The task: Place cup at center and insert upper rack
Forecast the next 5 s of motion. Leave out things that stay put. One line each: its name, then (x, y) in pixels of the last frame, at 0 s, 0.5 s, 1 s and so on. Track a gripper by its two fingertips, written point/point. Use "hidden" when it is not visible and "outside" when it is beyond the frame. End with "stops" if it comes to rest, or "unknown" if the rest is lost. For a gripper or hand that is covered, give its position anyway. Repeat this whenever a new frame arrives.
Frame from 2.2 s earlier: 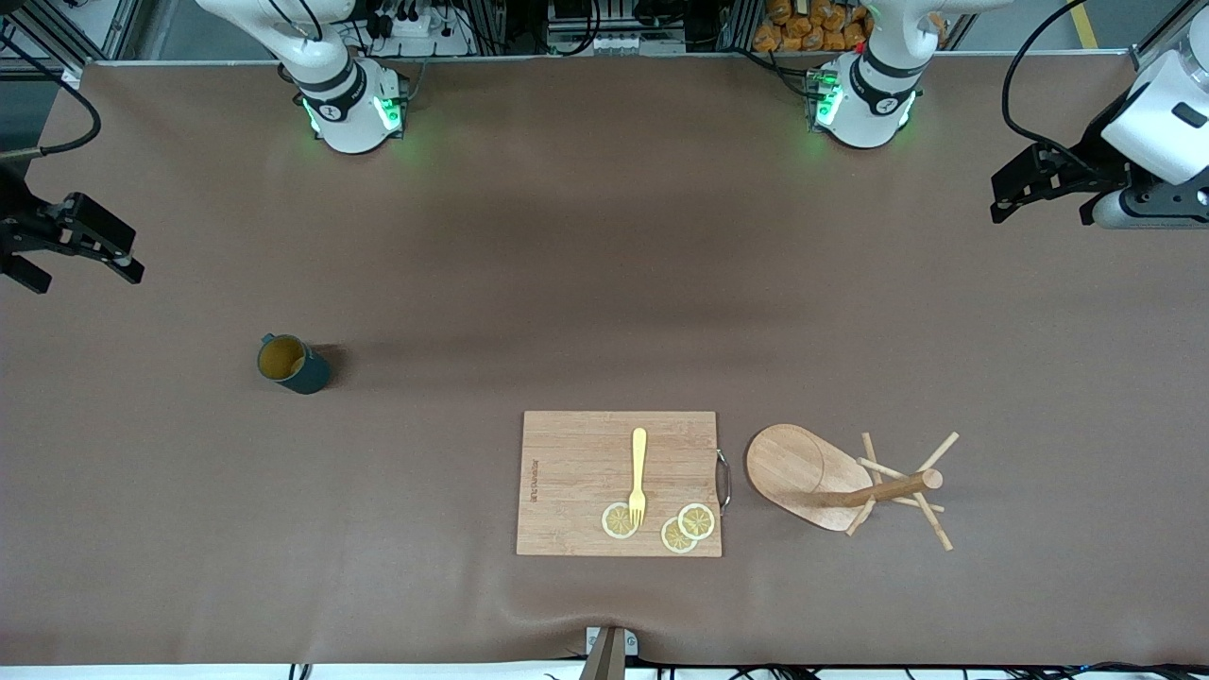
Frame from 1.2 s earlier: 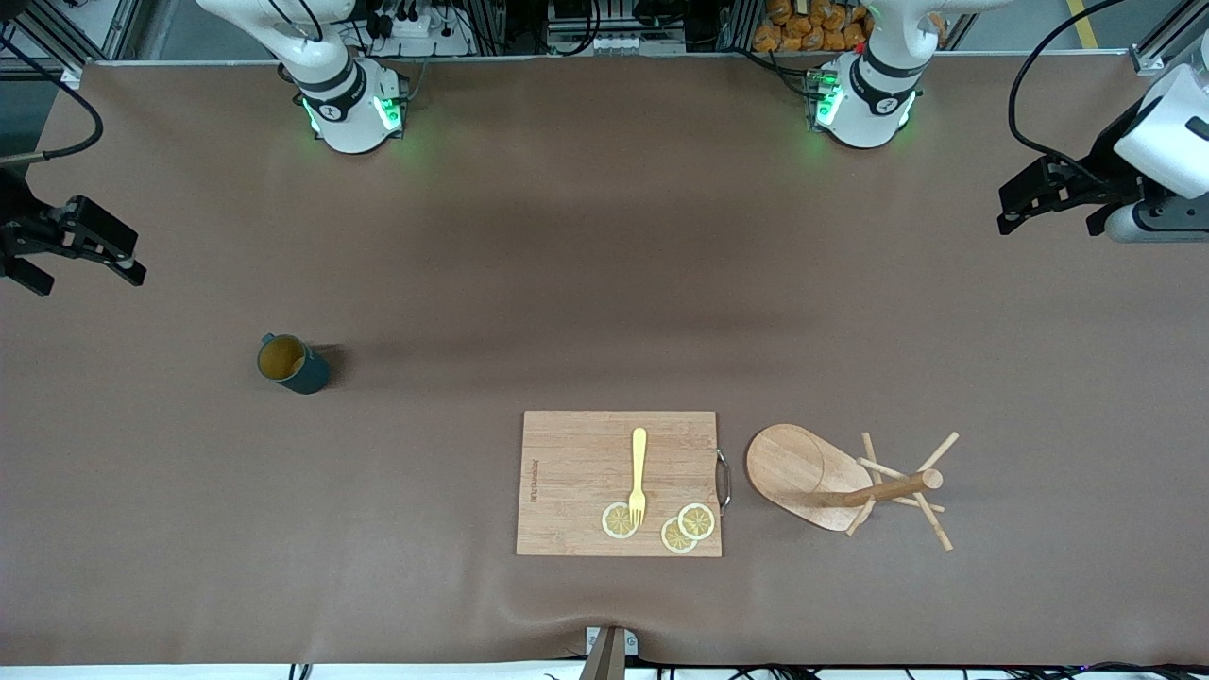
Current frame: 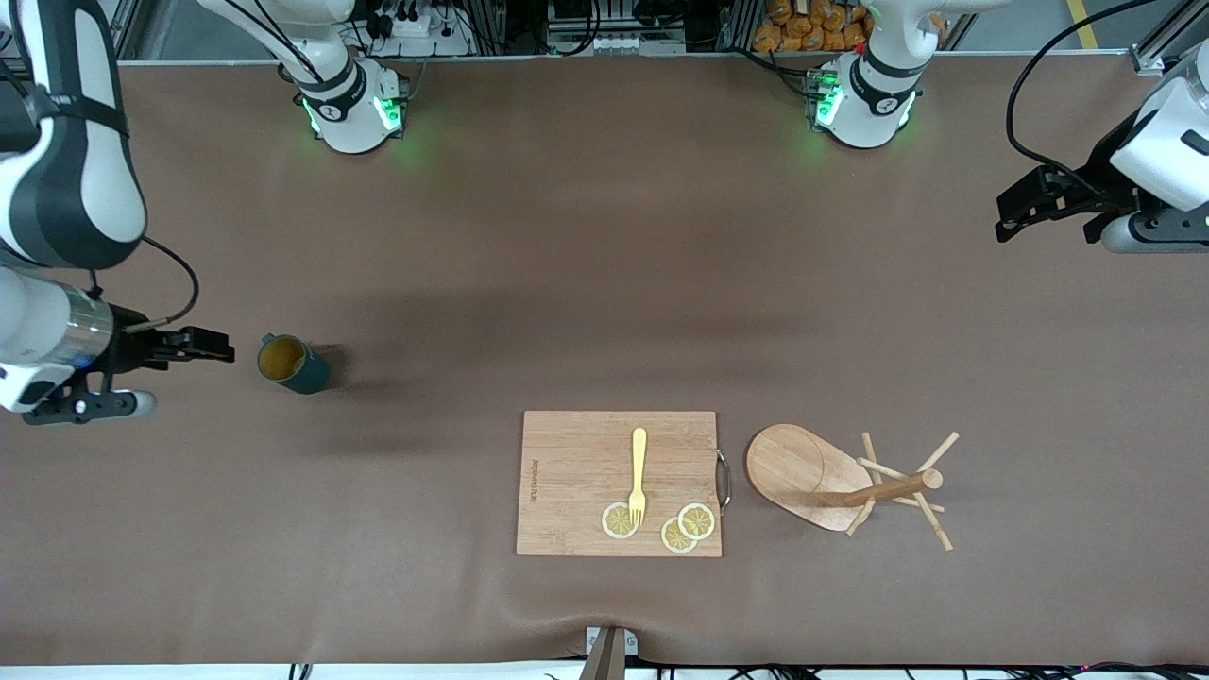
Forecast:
dark teal mug: (293, 363) (293, 363) (293, 363) (293, 363) (293, 363) (296, 361) (311, 352) (326, 343) (375, 320) (462, 270) (521, 225)
robot's right gripper: (167, 362)/(228, 355) (225, 363)/(279, 358) (257, 361)/(308, 357) (274, 359)/(323, 355) (277, 362)/(320, 359) (297, 363)/(315, 362) (300, 364)/(302, 364) (304, 347)/(306, 347) (388, 309)/(391, 309) (478, 257)/(481, 257) (545, 203)/(548, 202)

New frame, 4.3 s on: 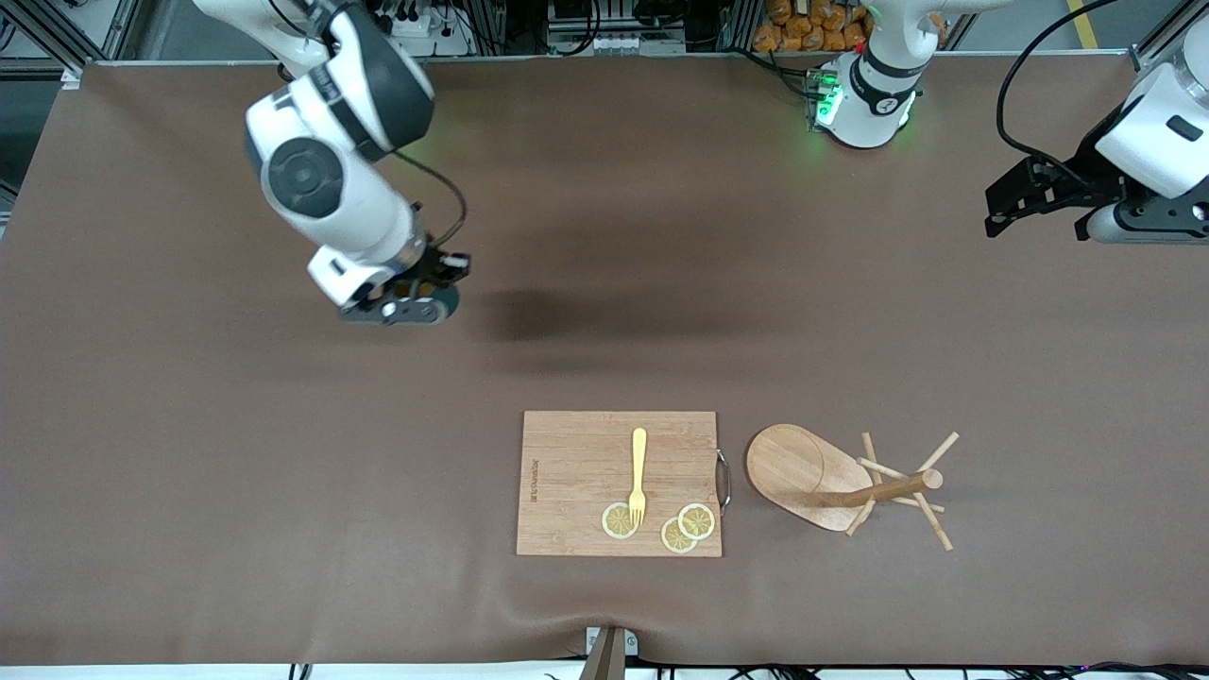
dark teal mug: (429, 295) (510, 233) (539, 214) (550, 216) (558, 218) stops
robot's left gripper: (991, 231)/(1074, 233) (988, 232)/(1070, 235) (988, 228)/(1070, 230) (976, 218)/(1058, 222) (962, 219)/(1043, 223) (947, 218)/(1028, 224) (942, 217)/(1024, 224) (907, 212)/(987, 213) (813, 192)/(890, 186) (697, 194)/(765, 182) (576, 180)/(628, 158)
robot's right gripper: (441, 281)/(443, 281) (527, 217)/(529, 216) (560, 197)/(562, 197) (566, 204)/(568, 204) (572, 213)/(574, 213) (577, 211)/(580, 211) (565, 211)/(598, 214) (558, 225)/(606, 233) (513, 285)/(567, 295) (396, 338)/(459, 349) (207, 336)/(279, 343)

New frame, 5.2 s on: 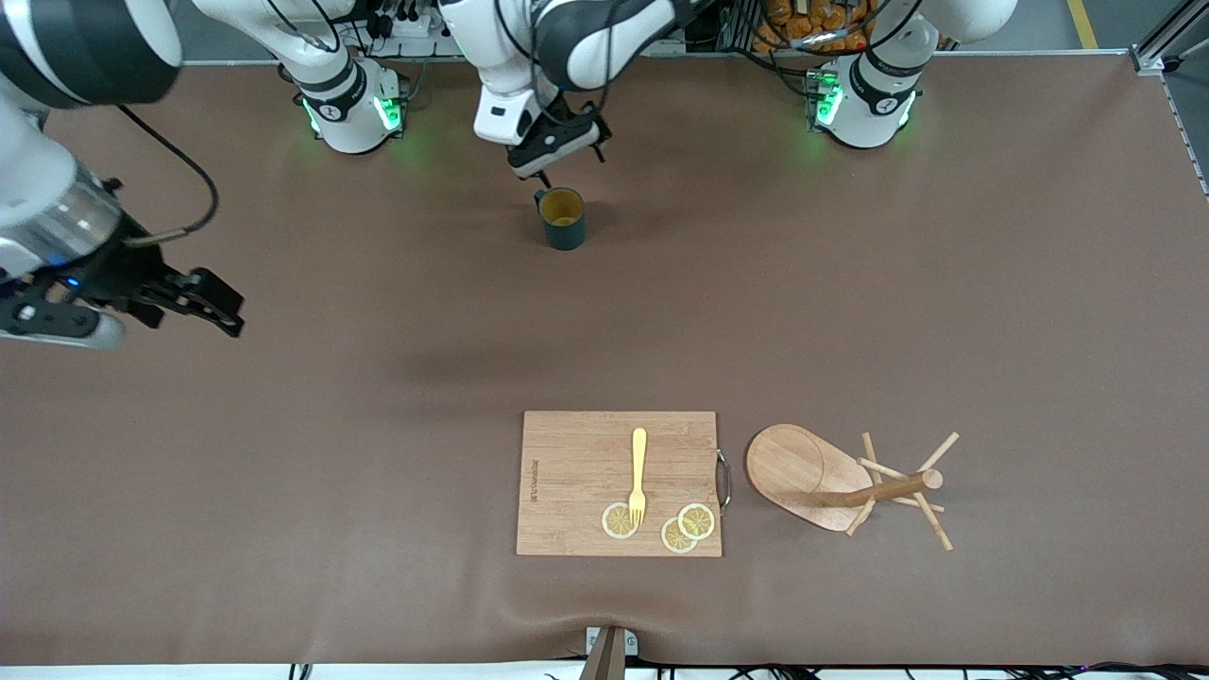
dark teal mug: (561, 217) (561, 217) (561, 217) (561, 217) (561, 217) (561, 217) (559, 217) (540, 203) (552, 201) (619, 243) (729, 317)
robot's left gripper: (548, 181)/(597, 156) (516, 175)/(552, 150) (526, 182)/(552, 159) (521, 195)/(546, 173) (521, 203)/(544, 183) (527, 207)/(546, 189) (532, 201)/(539, 194) (508, 186)/(515, 179) (504, 167)/(513, 159) (588, 209)/(599, 200) (724, 288)/(734, 278)
robot's right gripper: (162, 322)/(236, 330) (90, 289)/(165, 298) (81, 279)/(152, 287) (59, 260)/(132, 268) (44, 258)/(120, 265) stops

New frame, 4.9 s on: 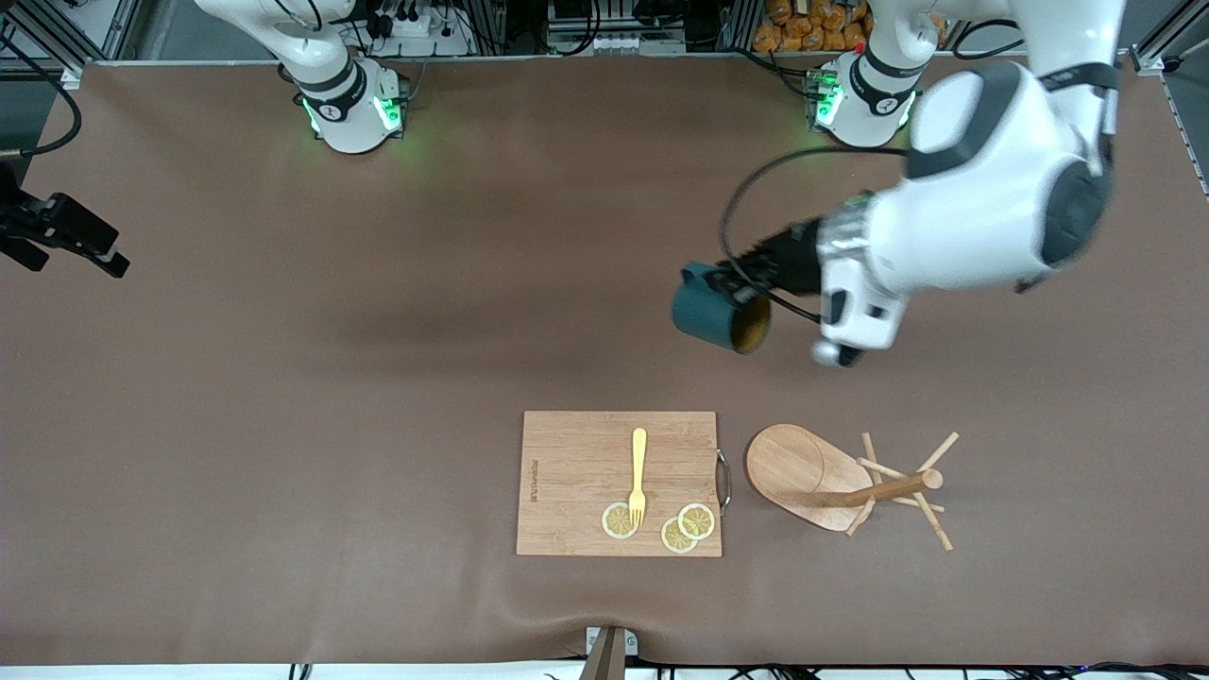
dark teal mug: (720, 310) (779, 356) (817, 409) (821, 430) (833, 440) (844, 441) (843, 434) (850, 438) (861, 440) stops
robot's left gripper: (706, 278)/(716, 269) (784, 336)/(791, 325) (845, 398)/(844, 384) (855, 419)/(852, 404) (869, 430)/(865, 415) (879, 428)/(876, 413) (878, 421)/(875, 407) (885, 423)/(881, 410) (900, 424)/(895, 412) (898, 429)/(892, 416) (903, 434)/(897, 421)

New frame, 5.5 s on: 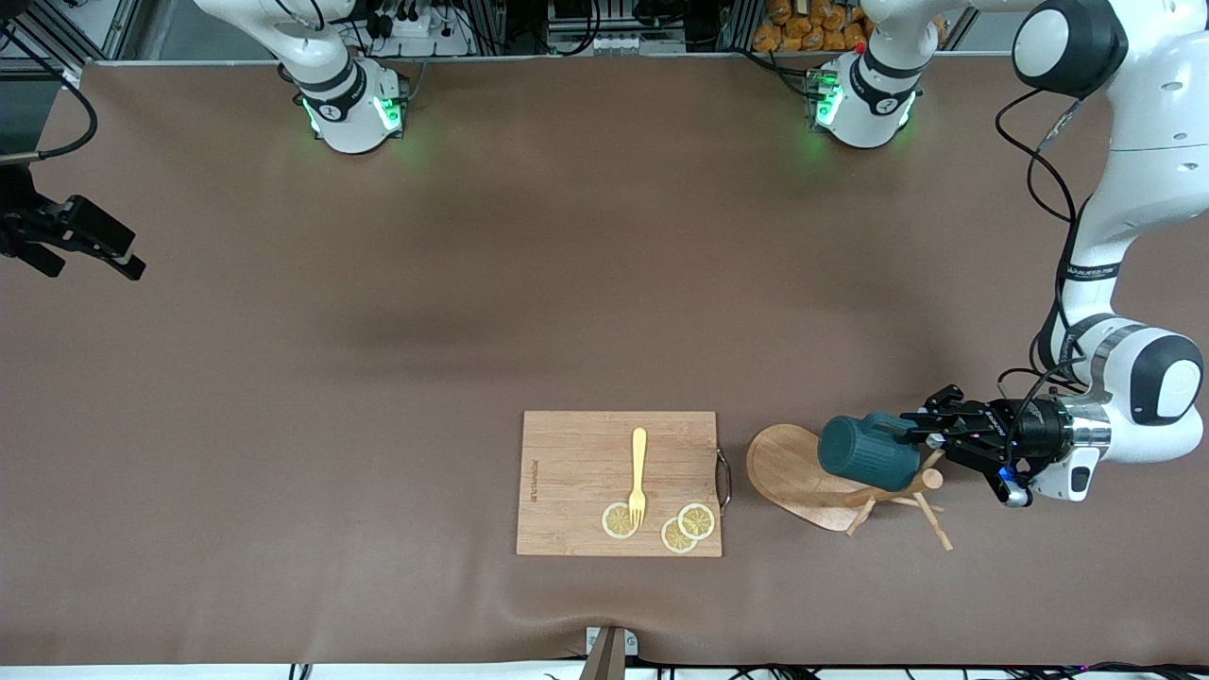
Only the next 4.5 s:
dark teal mug: (871, 451) (867, 458) (863, 464) stops
robot's left gripper: (908, 435)/(901, 423) (927, 453)/(903, 412) (975, 455)/(939, 399) (1000, 363)/(982, 321) (904, 260)/(941, 242) (889, 236)/(962, 228) (952, 238)/(1033, 234) (953, 228)/(1032, 224) (975, 224)/(1053, 220) (997, 231)/(1074, 226)

